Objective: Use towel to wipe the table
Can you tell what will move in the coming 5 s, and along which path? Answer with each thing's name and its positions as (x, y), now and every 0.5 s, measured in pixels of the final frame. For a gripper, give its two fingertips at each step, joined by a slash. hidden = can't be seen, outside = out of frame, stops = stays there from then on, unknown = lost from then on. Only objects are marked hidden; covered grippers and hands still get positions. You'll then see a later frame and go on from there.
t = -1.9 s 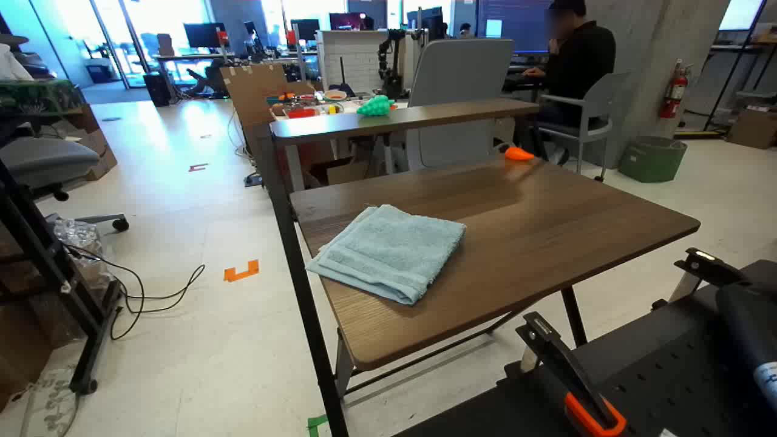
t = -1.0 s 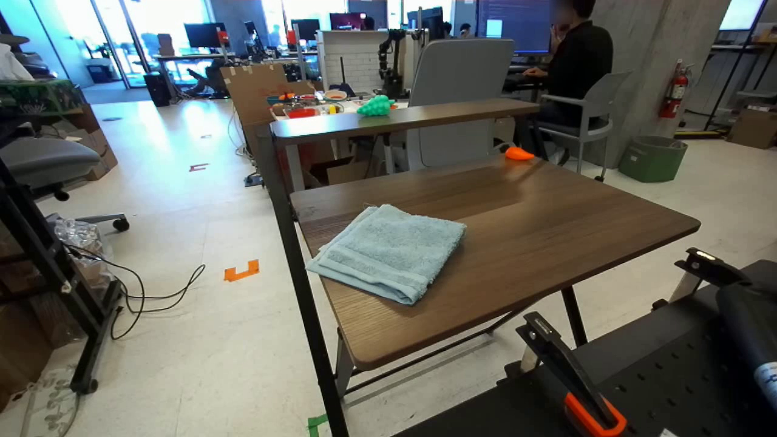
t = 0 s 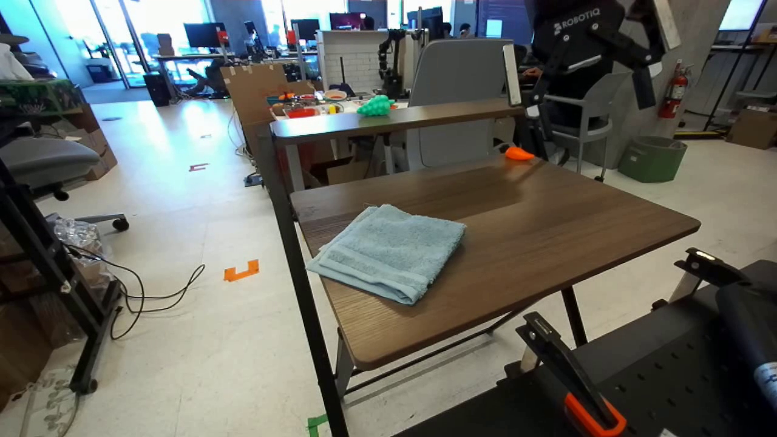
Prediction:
light blue towel: (390, 251) (390, 251) (390, 251) (390, 251) (390, 251) (390, 251) (386, 248) (396, 240) (441, 218) (455, 207) (432, 199)
gripper: (646, 107)/(555, 136) (634, 153)/(544, 174) (503, 212)/(433, 200) (437, 212)/(376, 191) (440, 211)/(382, 190) (425, 222)/(378, 204) (411, 239)/(370, 223) (418, 232)/(379, 217) (476, 215)/(443, 199) (481, 216)/(449, 199) (446, 207)/(422, 186)

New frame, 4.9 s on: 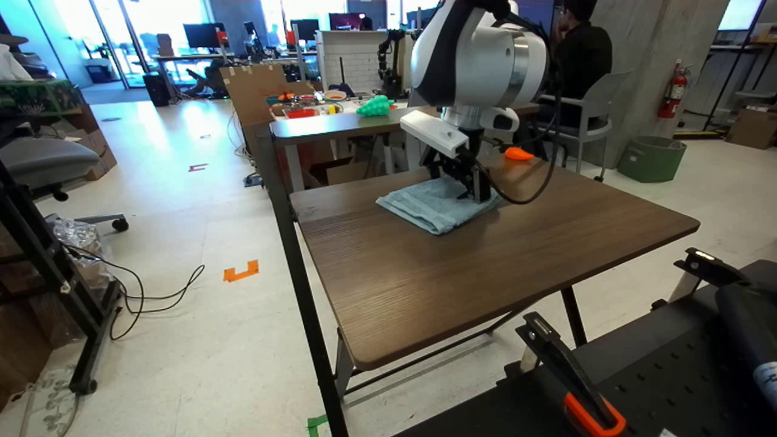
light blue towel: (442, 203) (403, 189) (397, 188) (392, 188) (403, 191) (415, 194) (425, 197) (424, 197) (422, 199) (420, 217) (424, 259)
gripper: (463, 211)/(435, 192) (422, 196)/(409, 173) (412, 194)/(405, 172) (412, 198)/(402, 179) (445, 192)/(421, 175) (507, 179)/(469, 167) (483, 190)/(446, 175) (450, 213)/(419, 193) (450, 218)/(422, 199) (462, 235)/(423, 221) (477, 273)/(420, 266)

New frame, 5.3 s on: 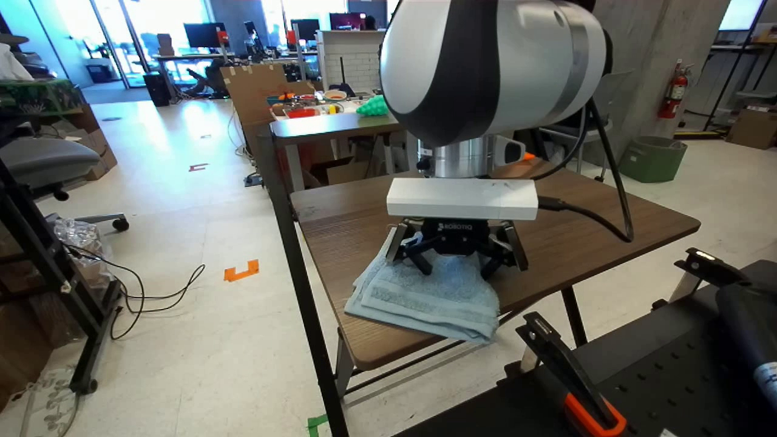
light blue towel: (427, 288) (387, 262) (379, 257) (379, 257) (378, 257) (378, 256) (397, 232) (411, 217) (418, 211) stops
gripper: (486, 293)/(423, 289) (421, 234)/(372, 218) (409, 210)/(377, 192) (392, 185)/(358, 167) (394, 237)/(360, 219) (395, 253)/(361, 229) (405, 221)/(376, 198) (430, 195)/(407, 172) (417, 184)/(391, 161) (428, 183)/(398, 164) (423, 208)/(395, 187)

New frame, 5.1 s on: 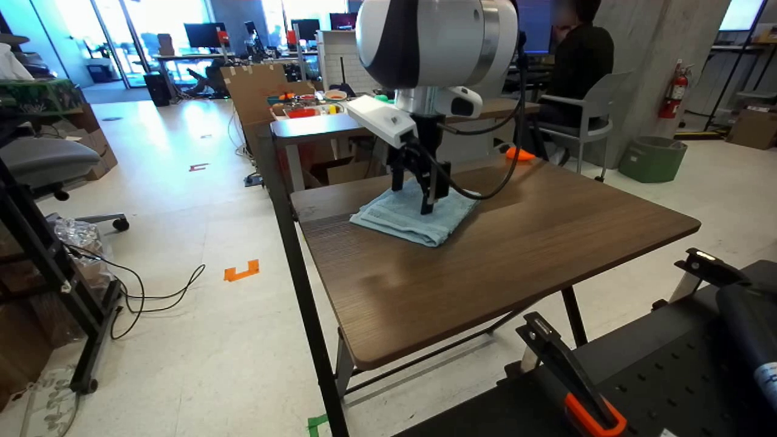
light blue towel: (418, 211) (431, 208) (427, 211) (446, 200) (479, 188) (513, 184) (523, 192) (533, 194) (572, 195) (586, 197) (585, 208)
gripper: (426, 212)/(398, 190) (444, 217)/(417, 197) (435, 214)/(411, 195) (444, 219)/(429, 202) (494, 203)/(483, 186) (521, 202)/(500, 186) (534, 207)/(506, 192) (537, 208)/(509, 193) (594, 205)/(560, 193) (597, 211)/(559, 195) (597, 220)/(551, 207)

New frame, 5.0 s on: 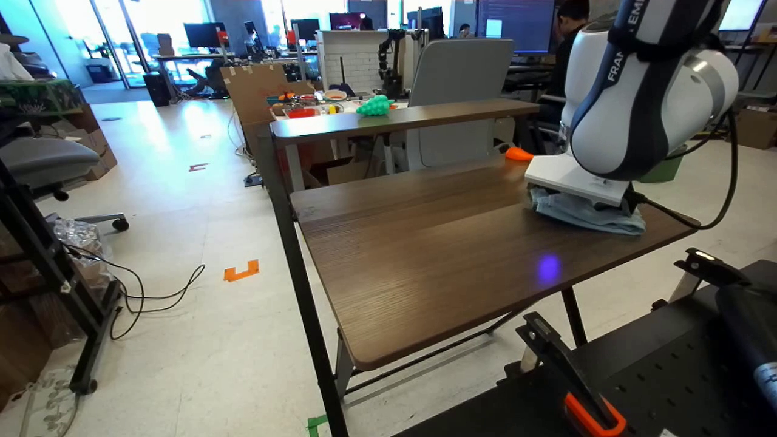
light blue towel: (585, 208) (564, 223) (548, 237) (540, 238) (526, 235) (485, 244) (445, 245) (412, 235) (380, 224) (430, 210) (493, 196)
gripper: (597, 220)/(551, 207) (574, 230)/(523, 224) (558, 241)/(504, 240) (557, 238)/(502, 238) (539, 234)/(488, 232) (502, 246)/(451, 247) (449, 267)/(397, 263) (389, 284)/(341, 265) (383, 245)/(352, 220) (441, 212)/(419, 190) (507, 202)/(484, 182)

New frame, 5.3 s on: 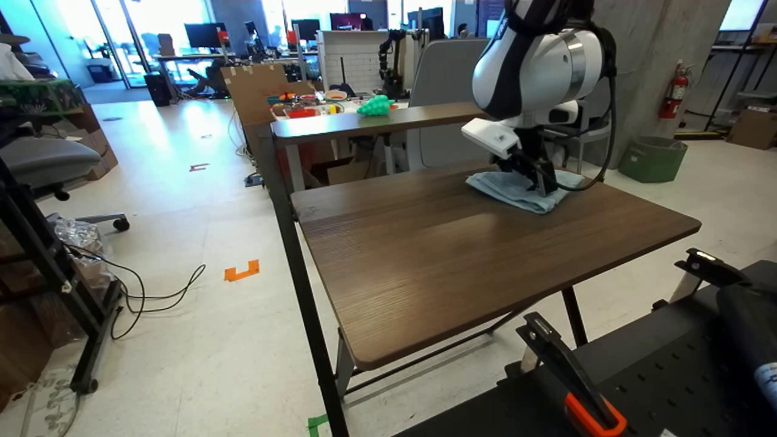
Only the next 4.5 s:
light blue towel: (527, 188) (545, 194) (563, 200) (553, 198) (547, 198) (548, 202) (549, 203) (573, 200) (595, 195) (608, 201)
gripper: (532, 203)/(506, 187) (572, 204)/(538, 194) (576, 206)/(537, 199) (557, 207)/(522, 197) (553, 213)/(521, 196) (557, 219)/(520, 201) (557, 218)/(520, 200) (579, 215)/(541, 198) (611, 210)/(572, 193) (615, 215)/(569, 203)

